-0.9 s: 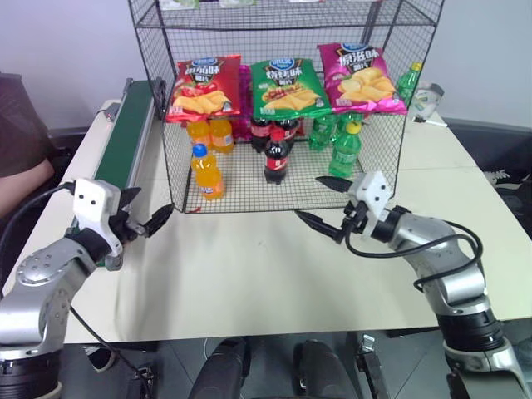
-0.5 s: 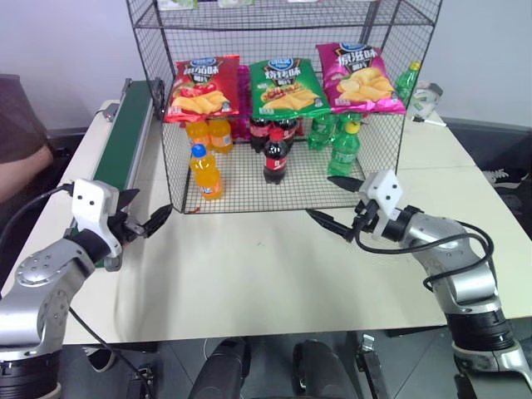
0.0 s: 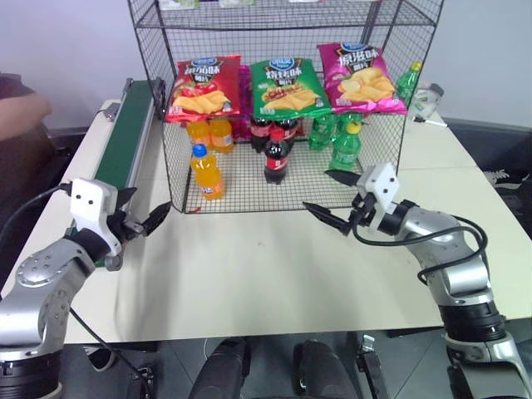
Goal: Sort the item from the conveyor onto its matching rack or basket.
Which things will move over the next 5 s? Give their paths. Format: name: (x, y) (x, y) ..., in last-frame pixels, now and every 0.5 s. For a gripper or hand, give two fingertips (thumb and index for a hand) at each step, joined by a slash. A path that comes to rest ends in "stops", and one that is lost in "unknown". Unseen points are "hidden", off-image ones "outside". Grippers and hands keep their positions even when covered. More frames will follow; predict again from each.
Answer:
orange soda bottle with blue cap: (206, 173) (204, 172) (201, 172) (175, 150) (146, 133) (117, 116) (100, 122) (90, 146) (78, 171) (64, 202) (70, 177)
left gripper: (137, 188)/(172, 201) (136, 189)/(171, 200) (135, 189)/(171, 199) (126, 189)/(163, 196) (109, 189)/(147, 191) (92, 188)/(132, 186) (80, 191)/(121, 188) (59, 190)/(103, 187) (46, 189)/(87, 185) (48, 191)/(82, 186) (55, 163)/(90, 156)
right gripper: (302, 202)/(324, 172) (302, 195)/(327, 170) (302, 188)/(329, 168) (300, 188)/(327, 169) (298, 184)/(325, 165) (295, 180)/(322, 161) (294, 180)/(321, 160) (291, 182)/(318, 162) stops
human hand: outside outside (185, 154)/(198, 157) (149, 128)/(167, 126) (120, 110)/(139, 108) (91, 92)/(110, 90) (33, 107)/(50, 102) outside outside outside outside

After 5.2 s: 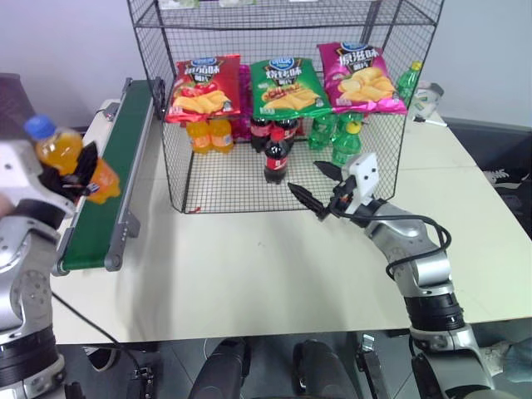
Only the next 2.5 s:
orange soda bottle with blue cap: (74, 161) (185, 179) (211, 170) stops
left gripper: (59, 150)/(94, 141) (176, 166)/(202, 165) (200, 157)/(224, 156) (198, 162)/(223, 162) (188, 166)/(216, 173) (177, 170)/(209, 183)
right gripper: (287, 183)/(313, 162) (289, 179)/(317, 159) (291, 183)/(317, 162) (288, 209)/(310, 181) stops

